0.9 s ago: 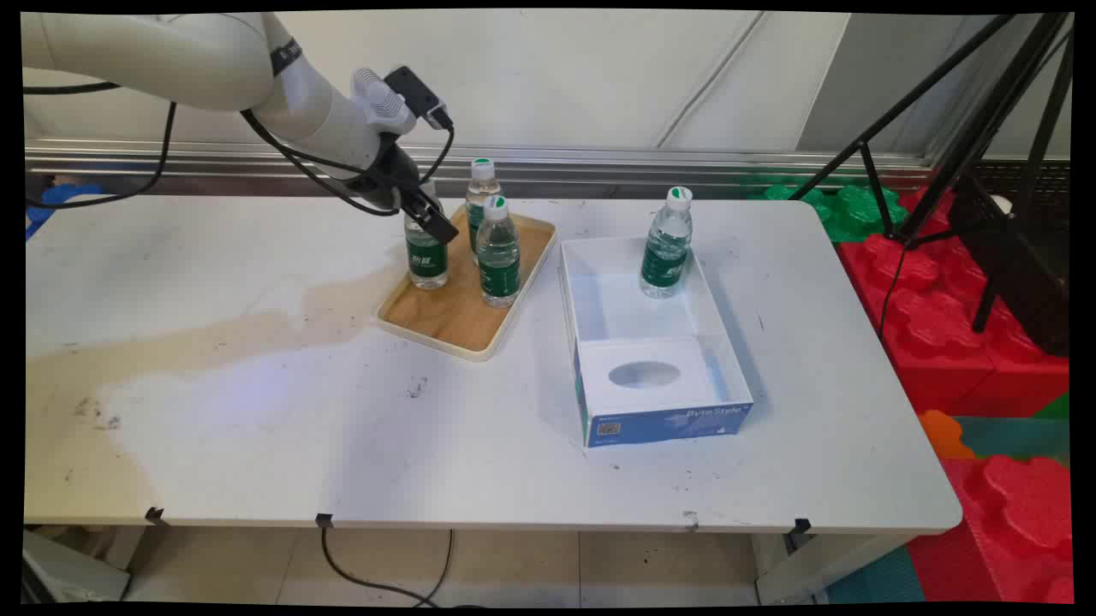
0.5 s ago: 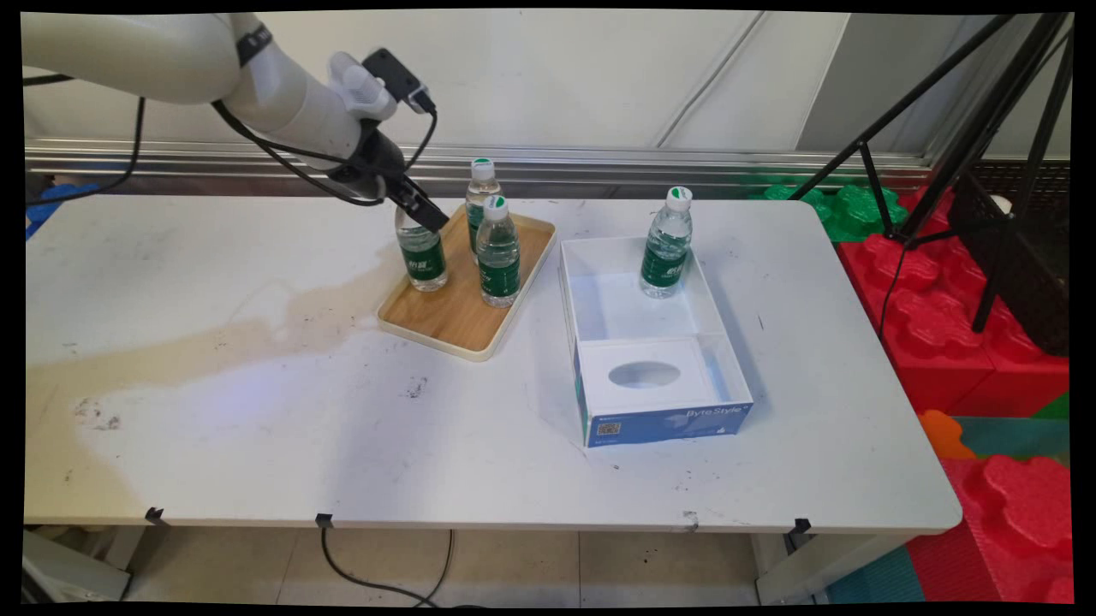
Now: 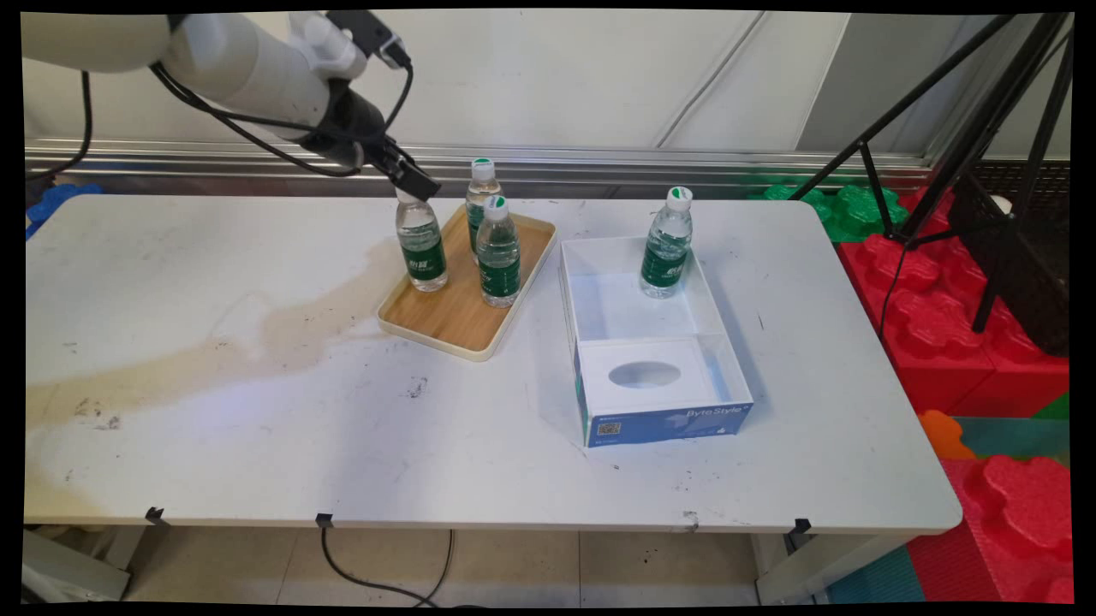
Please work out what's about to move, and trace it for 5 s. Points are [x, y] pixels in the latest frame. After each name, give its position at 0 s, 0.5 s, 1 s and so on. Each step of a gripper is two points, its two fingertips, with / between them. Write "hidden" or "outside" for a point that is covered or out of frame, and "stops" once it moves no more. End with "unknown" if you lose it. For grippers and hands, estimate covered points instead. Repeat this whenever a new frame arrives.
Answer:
water bottle with green label: [666, 245] [666, 245] [666, 245] [666, 245] [666, 245] [666, 245] [666, 245] [666, 244] [666, 238] [672, 219] [628, 217]
robot gripper: [426, 195]/[433, 185] [460, 192]/[472, 178] [529, 207]/[541, 192] [602, 211]/[614, 196] [663, 221]/[673, 205] [676, 231]/[678, 212] [688, 241]/[682, 219] [700, 249]/[687, 225] [699, 242]/[687, 219] [705, 221]/[693, 198] [656, 220]/[647, 196]

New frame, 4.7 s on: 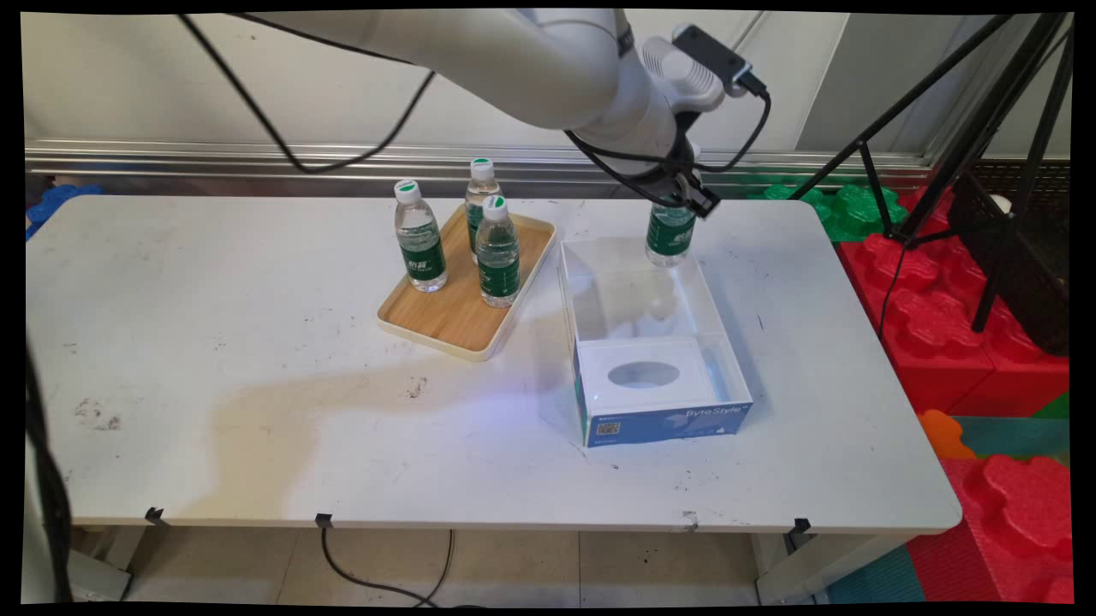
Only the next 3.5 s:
water bottle with green label: [675, 210] [604, 221] [533, 231] [467, 242] [452, 252] [438, 261] [447, 274] [454, 282]
robot gripper: [707, 212]/[695, 190] [631, 224]/[623, 199] [554, 237]/[551, 207] [482, 249]/[482, 216] [465, 260]/[468, 228] [448, 271]/[455, 240] [455, 286]/[464, 255] [461, 296]/[471, 265]

